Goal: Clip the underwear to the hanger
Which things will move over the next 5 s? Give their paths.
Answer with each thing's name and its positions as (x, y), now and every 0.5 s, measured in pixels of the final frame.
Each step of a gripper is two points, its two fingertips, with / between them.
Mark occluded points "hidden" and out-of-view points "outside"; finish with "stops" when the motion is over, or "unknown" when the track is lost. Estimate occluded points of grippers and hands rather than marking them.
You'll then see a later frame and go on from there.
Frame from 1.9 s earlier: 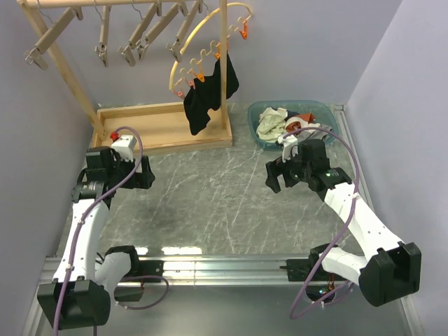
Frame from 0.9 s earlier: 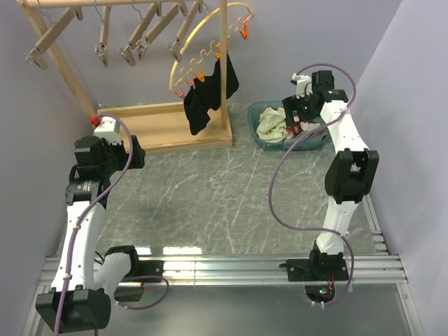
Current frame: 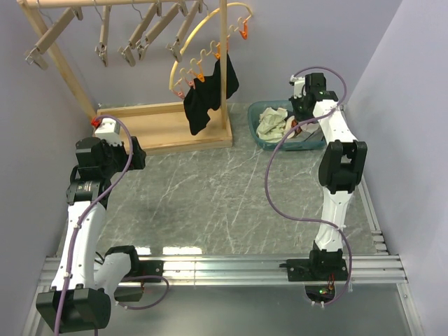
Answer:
orange underwear with cream waistband: (298, 125) (297, 118) (294, 124) (288, 137) (248, 190) (242, 181) (239, 177) stops
robot's left gripper: (119, 153)/(144, 153) (119, 154)/(144, 153) (121, 154)/(146, 153) (137, 155)/(159, 165) (152, 170)/(169, 183) (184, 180)/(195, 194) (195, 186)/(207, 192) (200, 189)/(211, 190) (200, 188)/(213, 188) (205, 185)/(214, 183) (210, 187)/(218, 186)
robot's right gripper: (296, 120)/(296, 120) (301, 104)/(301, 104) (307, 85)/(307, 85) (286, 121)/(286, 121) (248, 175)/(248, 175) (238, 155)/(248, 151) (240, 170)/(244, 168) (234, 176)/(240, 172) (230, 175)/(237, 170) (233, 168)/(233, 168) (236, 151)/(236, 151)

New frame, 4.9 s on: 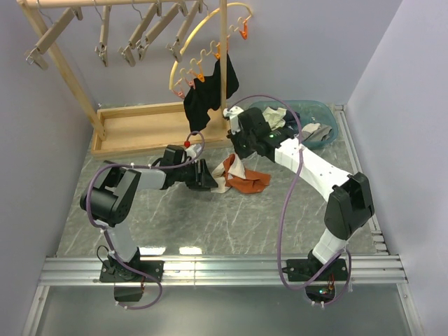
orange underwear with cream waistband: (239, 177) (239, 177) (239, 177) (239, 177) (240, 176) (240, 174) (239, 164) (239, 163) (233, 210) (230, 217) (231, 208)
robot's left gripper: (210, 187)/(218, 186) (210, 187)/(218, 186) (211, 186)/(220, 184) (211, 186)/(219, 185) (214, 187)/(215, 187) (204, 178)/(204, 178) (197, 165)/(197, 165) (191, 155)/(191, 155) (174, 197)/(174, 197) (187, 204)/(187, 204) (183, 177)/(192, 187)
robot's right gripper: (236, 151)/(236, 151) (232, 168)/(238, 164) (226, 175)/(234, 169) (232, 173)/(232, 173) (237, 156)/(237, 156) (261, 137)/(261, 137) (271, 138)/(271, 138) (287, 137)/(287, 137) (287, 186)/(287, 186) (265, 182)/(265, 182) (260, 170)/(268, 165)

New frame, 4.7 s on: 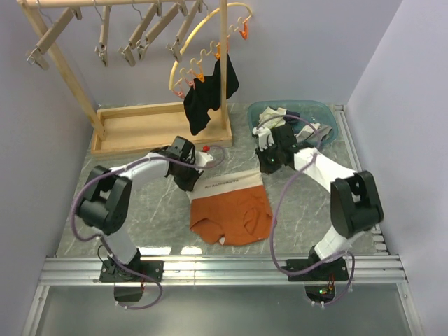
orange underwear with cream waistband: (230, 207) (231, 208) (231, 209) (232, 210) (233, 211) (233, 216) (233, 216) (233, 216) (234, 217) (234, 217) (230, 217)
robot's left gripper: (191, 189)/(192, 190) (187, 182)/(192, 197) (224, 245)/(220, 260) (229, 237)/(228, 246) (234, 246)/(234, 246) (230, 245)/(226, 259) (192, 202)/(198, 211) (182, 211)/(188, 216) (186, 210)/(192, 215) (196, 213)/(196, 213) (190, 213)/(190, 213)
robot's right gripper: (262, 170)/(262, 170) (262, 180)/(266, 176) (244, 197)/(246, 196) (234, 201)/(236, 200) (236, 204)/(238, 203) (238, 201)/(241, 199) (265, 188)/(269, 186) (266, 199)/(270, 197) (273, 204)/(273, 204) (275, 205)/(275, 205) (279, 204)/(279, 204)

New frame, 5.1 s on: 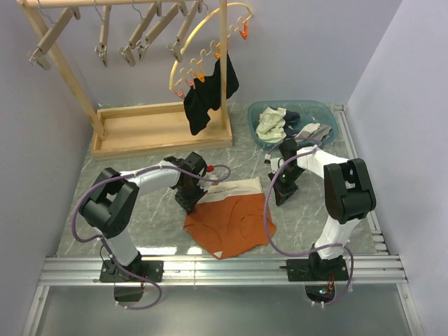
robot's left gripper: (189, 213)/(189, 213) (189, 213)/(189, 213) (189, 213)/(189, 213) (186, 207)/(192, 213) (178, 174)/(190, 182) (167, 150)/(180, 157) (148, 100)/(168, 109) (148, 61)/(169, 65) (110, 29)/(138, 32) outside/(35, 36) outside/(29, 51)
robot's right gripper: (278, 204)/(278, 204) (258, 202)/(269, 200) (270, 201)/(270, 201) (264, 202)/(272, 200) (245, 220)/(250, 210) (243, 237)/(246, 228) (232, 225)/(239, 212) (242, 182)/(254, 172) (245, 181)/(258, 171) stops

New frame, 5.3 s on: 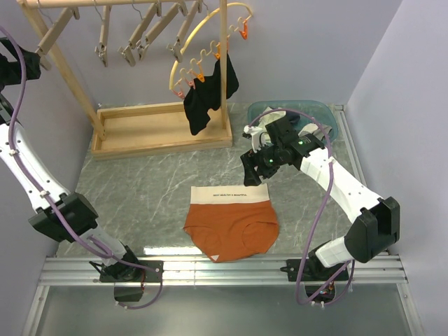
beige clip hanger: (55, 33) (55, 33) (55, 33) (56, 31) (51, 26) (71, 56) (80, 128) (124, 165) (179, 178) (207, 160) (213, 156)
robot's left gripper: (6, 57)/(36, 54) (21, 54)/(47, 51) (36, 54)/(52, 51) (45, 48)/(51, 47) (38, 36)/(44, 35) (58, 74)/(64, 73) (69, 141)/(75, 140) (106, 173)/(111, 173) (159, 179)/(162, 181) (187, 161)/(189, 164) (192, 158)/(194, 160)
robot's right gripper: (245, 184)/(257, 175) (245, 184)/(257, 175) (245, 184)/(257, 175) (245, 185)/(257, 176) (245, 185)/(257, 176) (245, 185)/(257, 176) (247, 182)/(259, 172) (247, 174)/(258, 161) (238, 167)/(247, 151) (227, 176)/(232, 156) (221, 175)/(225, 156)

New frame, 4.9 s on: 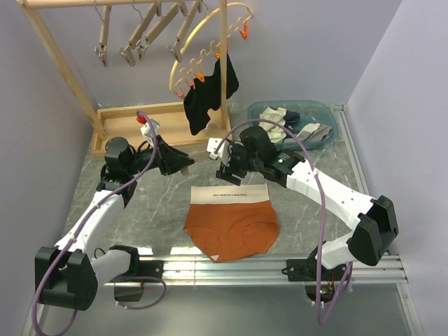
beige clip hanger: (212, 155) (215, 161) (218, 165) (220, 162) (225, 170) (227, 176) stops
robot's left gripper: (192, 158)/(194, 160) (194, 163)/(196, 165) (198, 166)/(199, 168) (194, 161)/(199, 167) (189, 165)/(197, 175) (194, 173)/(200, 179) (199, 176)/(200, 177) (199, 173)/(201, 175) (199, 173)/(200, 174) (198, 172)/(199, 174) (198, 169)/(201, 173)
robot's right gripper: (221, 176)/(225, 157) (233, 170)/(235, 150) (226, 174)/(225, 155) (227, 164)/(227, 156) (235, 170)/(234, 162) (234, 173)/(233, 166) (235, 174)/(234, 167) (234, 173)/(233, 163) (234, 179)/(232, 159) (235, 176)/(234, 169) (236, 176)/(235, 169)

